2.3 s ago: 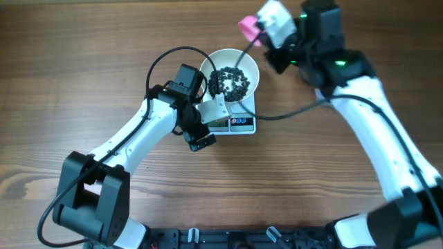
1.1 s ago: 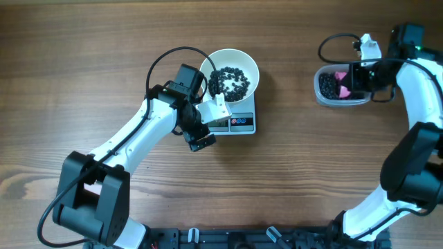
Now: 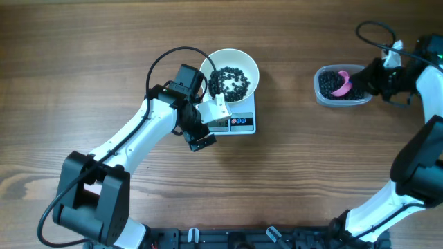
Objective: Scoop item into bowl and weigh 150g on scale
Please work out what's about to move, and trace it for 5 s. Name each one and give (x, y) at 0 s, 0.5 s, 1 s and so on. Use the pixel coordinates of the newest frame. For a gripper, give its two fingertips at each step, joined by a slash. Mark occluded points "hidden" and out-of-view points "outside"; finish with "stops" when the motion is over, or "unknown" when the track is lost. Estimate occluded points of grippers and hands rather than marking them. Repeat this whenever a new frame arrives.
pink scoop with blue handle: (347, 83) (361, 83) (345, 64) (314, 55) (281, 50) (248, 45) (270, 48) (307, 53) (342, 66) (362, 77) (350, 83)
robot's right gripper: (351, 79)/(352, 80) (371, 85)/(371, 85) (366, 66)/(366, 67) (266, 42)/(266, 42) (261, 42)/(262, 42) (249, 50)/(250, 49) (245, 48)/(246, 47) (311, 53)/(312, 53) (364, 78)/(365, 78) (362, 74)/(363, 74) (338, 80)/(339, 80)

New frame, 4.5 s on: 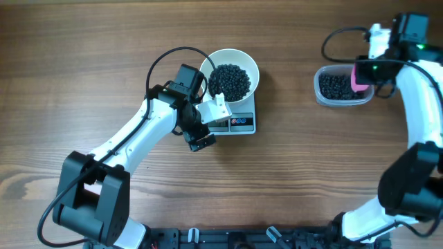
pink scoop with blue handle: (362, 77) (350, 83) (345, 86) (343, 85) (342, 85) (342, 85) (339, 85) (346, 86) (349, 76) (351, 64) (328, 55)
robot's right gripper: (362, 74)/(363, 74) (338, 80)/(339, 80) (339, 80)/(340, 80) (336, 79)/(337, 79) (334, 79)/(335, 79) (334, 78)/(335, 78) (327, 81)/(328, 81) (347, 83)/(348, 84) (374, 78)/(374, 79) (378, 65)/(378, 66) (306, 48)/(306, 48)

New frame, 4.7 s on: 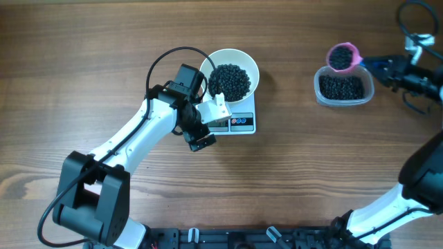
pink scoop with blue handle: (352, 59) (313, 53) (274, 47) (248, 48) (243, 58) (241, 63) (254, 63) (317, 76) (361, 77) (344, 79) (334, 76)
robot's right gripper: (363, 60)/(363, 61) (278, 48)/(278, 49) (249, 51)/(249, 51) (249, 55)/(250, 54) (244, 59)/(245, 58) (241, 65)/(242, 64) (242, 62)/(242, 61) (312, 42)/(313, 42) (368, 71)/(369, 71) (340, 75)/(341, 75) (334, 75)/(335, 75)

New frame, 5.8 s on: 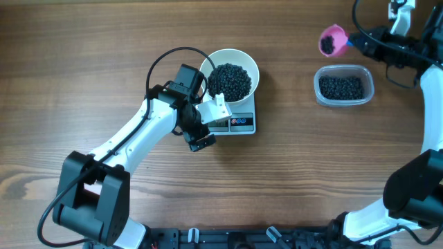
pink scoop with blue handle: (341, 42) (283, 41) (248, 41) (247, 42) (245, 43) (245, 44) (270, 46) (314, 53) (360, 77) (354, 75) (347, 81)
robot's right gripper: (349, 36)/(350, 36) (249, 39)/(250, 39) (252, 38)/(253, 37) (250, 40)/(251, 39) (251, 40)/(252, 39) (249, 43)/(250, 43) (254, 41)/(255, 40) (332, 48)/(333, 48) (369, 69)/(370, 70) (361, 69)/(361, 70) (342, 65)/(353, 77)

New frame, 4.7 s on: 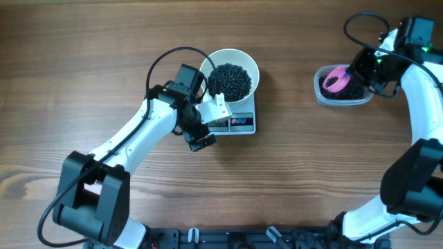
pink scoop with blue handle: (341, 77) (351, 84) (355, 91) stops
robot's right gripper: (348, 71)/(349, 72) (347, 61)/(366, 78) (361, 54)/(392, 66) (335, 55)/(365, 61) (335, 55)/(365, 61) (335, 55)/(365, 61) (335, 55)/(365, 61) (351, 7)/outside (358, 0)/outside (359, 30)/outside (350, 68)/(411, 32)

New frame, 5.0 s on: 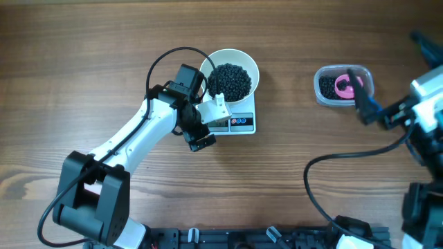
robot's right gripper: (350, 68)/(411, 32) (345, 84)/(402, 63) (342, 122)/(397, 107) (338, 127)/(385, 117) (321, 129)/(359, 124) (307, 133)/(343, 124) (317, 128)/(355, 124) stops

